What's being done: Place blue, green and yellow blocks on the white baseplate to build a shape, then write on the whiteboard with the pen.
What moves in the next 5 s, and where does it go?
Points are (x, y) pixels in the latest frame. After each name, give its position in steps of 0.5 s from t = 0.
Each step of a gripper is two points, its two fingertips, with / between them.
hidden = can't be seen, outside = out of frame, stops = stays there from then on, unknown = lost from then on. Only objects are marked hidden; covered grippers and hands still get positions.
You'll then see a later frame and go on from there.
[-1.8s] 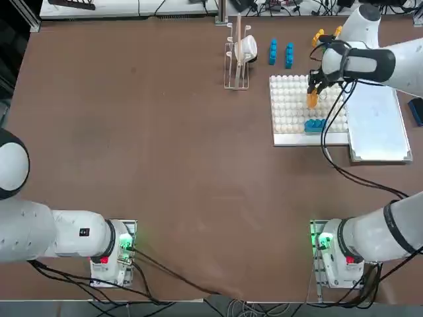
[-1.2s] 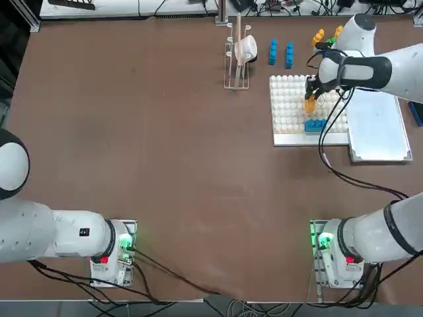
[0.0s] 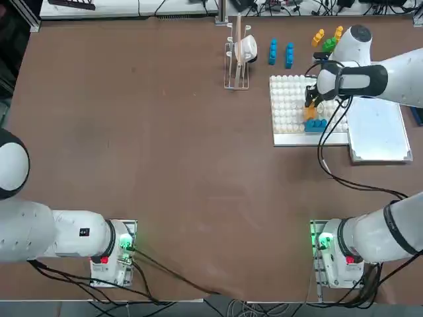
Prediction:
right gripper: (307, 106)/(315, 106) (307, 107)/(315, 106) (307, 107)/(315, 107) (306, 108)/(314, 107) (305, 108)/(314, 108) (305, 109)/(313, 109) (304, 110)/(313, 110) (302, 106)/(314, 106) (302, 94)/(317, 94) (307, 72)/(324, 73) (306, 57)/(323, 58)

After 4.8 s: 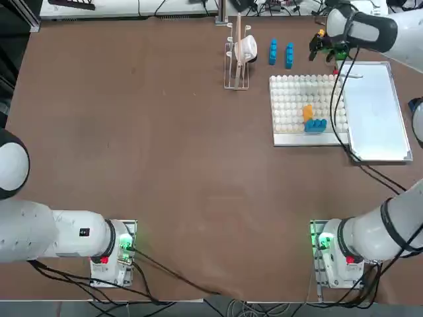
blue block: (290, 55) (290, 55) (290, 55) (290, 55) (290, 55) (290, 55) (290, 55) (290, 55) (290, 55) (291, 53) (298, 41)
right gripper: (311, 60)/(328, 61) (302, 53)/(319, 54) (293, 46)/(309, 47) (290, 45)/(305, 47) (287, 50)/(300, 53) (286, 52)/(298, 55) (285, 52)/(296, 55) (284, 53)/(295, 56) (285, 54)/(294, 56) (287, 51)/(295, 53) (295, 39)/(303, 42)

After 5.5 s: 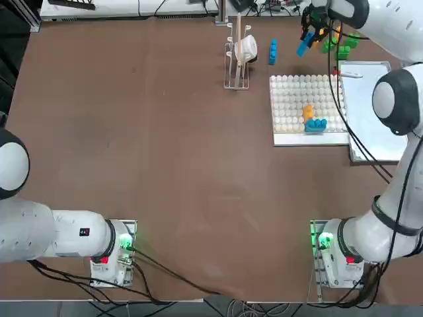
blue block: (305, 44) (309, 57) (310, 75) (314, 86) (314, 94) (314, 96) (313, 98) (313, 99) stops
right gripper: (302, 39)/(309, 47) (308, 51)/(313, 60) (311, 67)/(315, 79) (315, 79)/(318, 90) (316, 88)/(319, 99) (316, 89)/(319, 100) (315, 92)/(318, 103) (315, 94)/(317, 104) (315, 95)/(317, 105) stops

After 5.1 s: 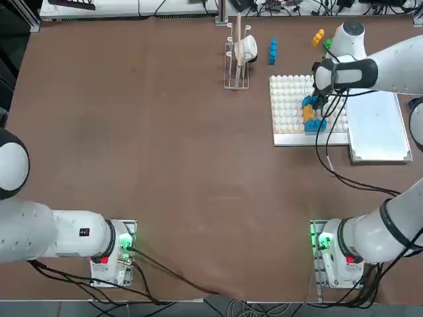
right gripper: (314, 97)/(316, 108) (314, 98)/(315, 109) (315, 96)/(317, 109) (317, 93)/(319, 109) (320, 69)/(327, 87) (321, 55)/(334, 70) (317, 45)/(333, 56) (313, 40)/(329, 47) (314, 36)/(330, 41) (317, 34)/(333, 38) (314, 31)/(329, 34)

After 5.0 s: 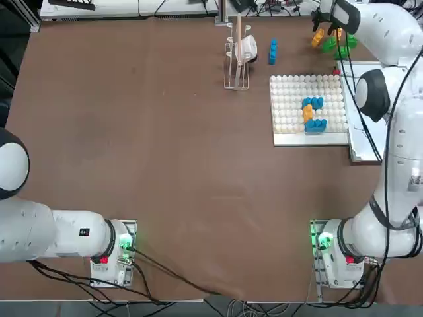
right gripper: (314, 31)/(329, 34) (320, 31)/(335, 36) (326, 30)/(338, 39) (327, 33)/(338, 43) (328, 37)/(337, 47) (329, 40)/(336, 51) (329, 40)/(335, 52) (329, 40)/(335, 51) (329, 39)/(334, 49) (330, 39)/(334, 48) (329, 36)/(334, 44)

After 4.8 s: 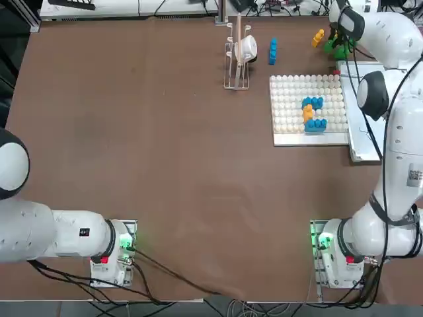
green block: (330, 45) (330, 40) (329, 30) (324, 28) (316, 34) (313, 44) (314, 56) (317, 71) (319, 84) (319, 90) (318, 91)
right gripper: (330, 39)/(334, 48) (329, 33)/(334, 41) (327, 25)/(333, 32) (322, 22)/(328, 28) (315, 27)/(322, 34) (311, 38)/(318, 43) (311, 52)/(319, 55) (314, 67)/(323, 68) (317, 80)/(325, 81) (316, 86)/(325, 86) (315, 88)/(324, 88)

